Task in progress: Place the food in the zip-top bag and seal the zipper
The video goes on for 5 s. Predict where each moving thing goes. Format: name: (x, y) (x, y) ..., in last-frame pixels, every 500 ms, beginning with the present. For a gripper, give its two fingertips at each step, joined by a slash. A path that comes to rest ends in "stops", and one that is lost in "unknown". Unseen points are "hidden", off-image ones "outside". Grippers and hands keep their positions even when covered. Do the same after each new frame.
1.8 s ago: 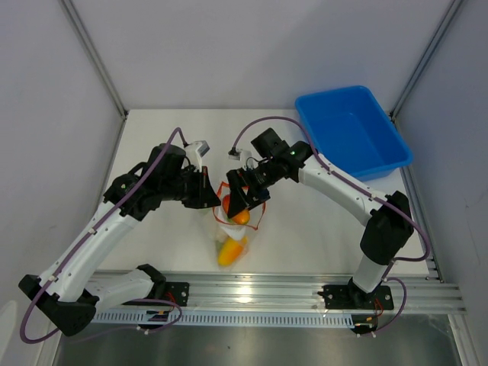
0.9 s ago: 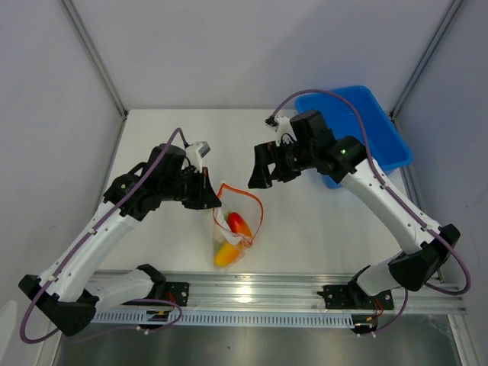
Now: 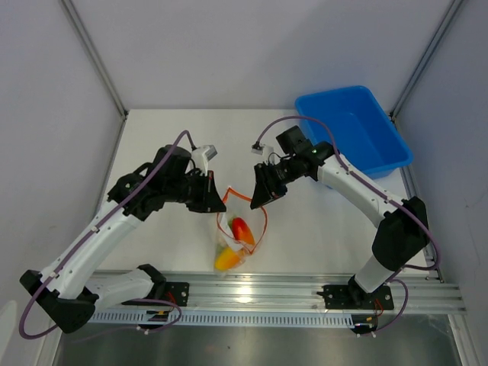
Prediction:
clear zip-top bag with orange zipper: (239, 230) (243, 228) (243, 223) (243, 221) (243, 222) (246, 226) (248, 234) (249, 242) stops
red-orange mango: (243, 233) (249, 233) (245, 235) (243, 234) (244, 234) (247, 238) (251, 245) (253, 252) (251, 257) (253, 253) (254, 252)
yellow mango: (229, 257) (251, 253) (252, 245) (252, 245) (254, 240) (259, 245) (259, 255) (260, 267) (256, 272) (258, 267) (258, 265)
white and green cauliflower: (230, 232) (241, 221) (241, 220) (241, 220) (243, 222) (247, 226) (248, 231) (249, 238) stops
robot's left gripper: (225, 208)/(225, 208) (227, 210)/(227, 210) (230, 210)/(238, 210) (229, 212)/(247, 211) (232, 221)/(253, 220) (238, 221)/(246, 220) (243, 224)/(243, 224) (245, 233)/(245, 233) (245, 239)/(245, 239) (246, 236)/(246, 236) (248, 234)/(248, 234)
robot's right gripper: (252, 207)/(255, 206) (248, 203)/(248, 203) (239, 194)/(239, 194) (239, 191)/(239, 191) (234, 193)/(234, 193) (239, 196)/(239, 196) (238, 187)/(249, 194) (281, 166)/(299, 173) (264, 171)/(275, 175) (249, 188)/(263, 194) (248, 197)/(257, 200)

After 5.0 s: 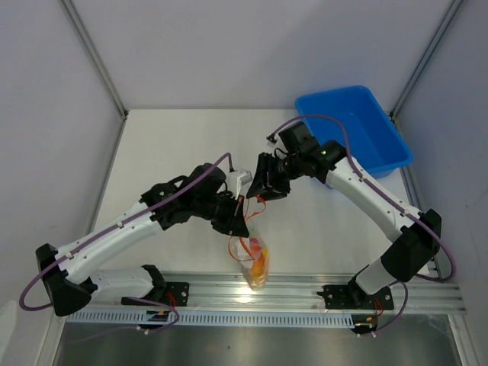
red-orange mango: (254, 252) (247, 257) (243, 253) (242, 248) (242, 245) (244, 248) (248, 254) (247, 264) (248, 266) (250, 260) (246, 250)
yellow mango: (258, 265) (252, 270) (251, 262) (250, 260) (250, 259) (252, 261) (254, 266) (252, 279) (253, 282) (256, 274) (254, 262)
white and green cauliflower: (249, 239) (248, 243) (249, 239) (251, 233) (252, 229) (254, 229) (256, 232) (257, 244) (260, 244) (262, 236) (262, 228)
robot's left gripper: (248, 235)/(248, 235) (245, 235)/(247, 236) (240, 223)/(255, 230) (243, 216)/(261, 222) (246, 215)/(249, 216) (248, 217)/(248, 217) (251, 231)/(251, 231) (253, 235)/(253, 235) (254, 236)/(254, 236) (255, 230)/(255, 230) (252, 227)/(253, 228)
robot's right gripper: (247, 197)/(257, 200) (250, 201)/(251, 202) (249, 193)/(249, 193) (252, 191)/(252, 191) (255, 189)/(255, 189) (253, 168)/(272, 185) (270, 187)/(280, 190) (273, 204)/(275, 197) (270, 202)/(268, 194) (260, 209)/(258, 205) (259, 207)/(259, 207)

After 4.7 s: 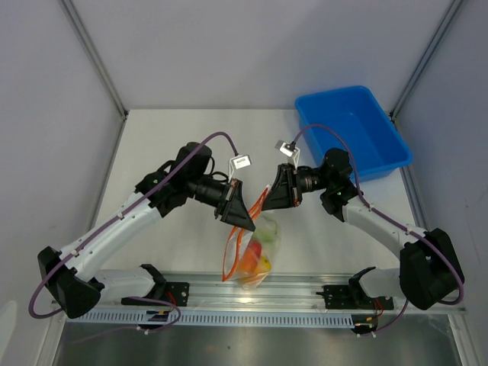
clear zip-top bag with orange zipper: (252, 242) (247, 230) (241, 218) (241, 217) (240, 231) (242, 234) stops
red-orange mango: (250, 256) (243, 245) (236, 234) (233, 234) (235, 250) stops
yellow mango: (257, 270) (251, 256) (245, 242) (243, 243) (243, 260) (247, 262) stops
white and green cauliflower: (264, 233) (261, 225) (258, 217) (258, 220) (255, 230) (259, 233) stops
robot's left gripper: (255, 228)/(255, 228) (244, 222)/(251, 226) (239, 211)/(250, 215) (248, 207)/(248, 207) (251, 220)/(251, 220) (254, 224)/(254, 224) (248, 221)/(254, 223) (242, 204)/(248, 206) (247, 191)/(255, 193) (253, 188)/(259, 189) (259, 190)/(261, 190)
robot's right gripper: (259, 207)/(259, 207) (259, 207)/(259, 207) (249, 191)/(249, 191) (252, 193)/(252, 193) (253, 202)/(256, 202) (256, 207)/(256, 207) (257, 207)/(257, 207) (254, 209)/(254, 209) stops

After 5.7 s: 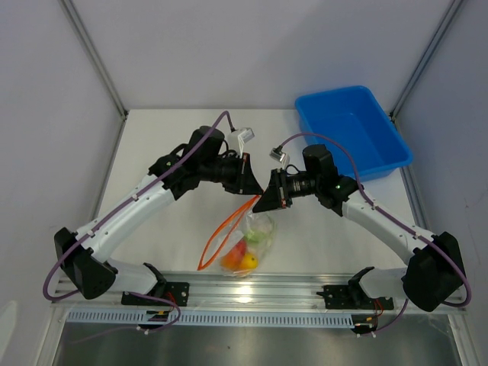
robot's left gripper: (262, 192)/(262, 192) (258, 197)/(258, 197) (255, 202)/(255, 202) (250, 207)/(251, 207) (235, 215)/(235, 215) (232, 219)/(233, 219) (234, 223)/(234, 223) (233, 226)/(233, 226) (231, 227)/(232, 227) stops
robot's right gripper: (253, 210)/(253, 210) (254, 210)/(254, 210) (255, 207)/(255, 207) (255, 204)/(255, 204) (261, 205)/(261, 205) (264, 207)/(264, 207) (264, 207)/(264, 207) (266, 210)/(266, 210) (271, 210)/(271, 210) (270, 210)/(276, 206) (267, 194)/(277, 180)

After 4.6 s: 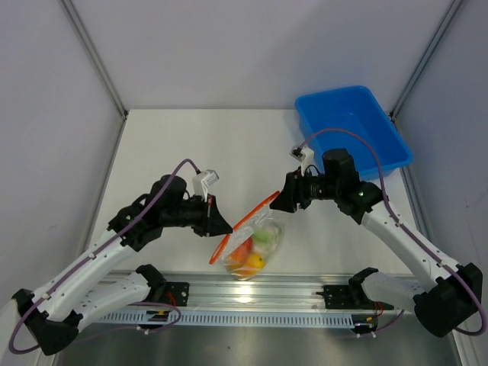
clear zip-top bag with orange zipper: (250, 239) (250, 239) (251, 239) (251, 240) (251, 242) (251, 242) (257, 233) (261, 231) (259, 230) stops
red-orange mango: (240, 251) (240, 251) (241, 252) (240, 253) (239, 254) (239, 253) (243, 242) (245, 237) (243, 234) stops
yellow mango: (252, 264) (252, 264) (252, 264) (252, 264) (251, 265) (251, 265) (249, 258) (248, 254) (246, 251) stops
white and green cauliflower: (265, 238) (265, 237) (265, 238) (265, 239) (266, 240) (267, 241) (272, 236) (274, 237) (274, 236) (273, 236) (271, 233)
robot's left gripper: (231, 229)/(232, 229) (232, 231)/(232, 231) (232, 232)/(232, 232) (232, 232)/(232, 232) (232, 232)/(232, 232) (229, 231)/(229, 231) (223, 229)/(223, 229) (217, 227)/(217, 228) (196, 223)/(216, 226) (208, 225)/(226, 227) (211, 213)/(228, 216)
robot's right gripper: (270, 205)/(278, 200) (262, 196)/(270, 181) (252, 206)/(252, 193) (248, 219)/(248, 208) (247, 226)/(248, 219) (248, 220)/(248, 220) (261, 207)/(261, 207) (267, 207)/(267, 207) (264, 207)/(264, 207) (262, 208)/(262, 208) (259, 206)/(259, 206)

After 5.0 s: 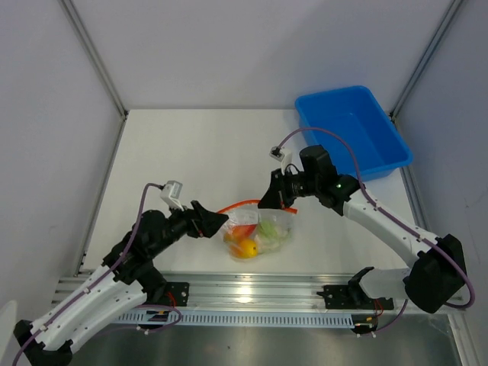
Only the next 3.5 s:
clear zip-top bag with orange zipper: (256, 227) (242, 211) (232, 194) (227, 185) (226, 181) stops
red-orange mango: (241, 231) (231, 217) (223, 196) (218, 177) (217, 172) stops
yellow mango: (244, 249) (234, 236) (222, 215) (211, 199) (209, 193) stops
white and green cauliflower: (271, 233) (261, 224) (249, 210) (239, 199) (237, 195) stops
robot's left gripper: (209, 213)/(226, 215) (193, 215)/(211, 216) (185, 221)/(202, 224) (184, 225)/(202, 227) (185, 225)/(203, 227) (195, 221)/(213, 223) (219, 219)/(235, 221) (227, 219)/(229, 222)
robot's right gripper: (258, 205)/(258, 205) (242, 185)/(242, 185) (231, 158)/(231, 158) (235, 158)/(235, 158) (236, 150)/(240, 150) (253, 139)/(273, 139) (279, 199)/(300, 196) (301, 221)/(319, 223)

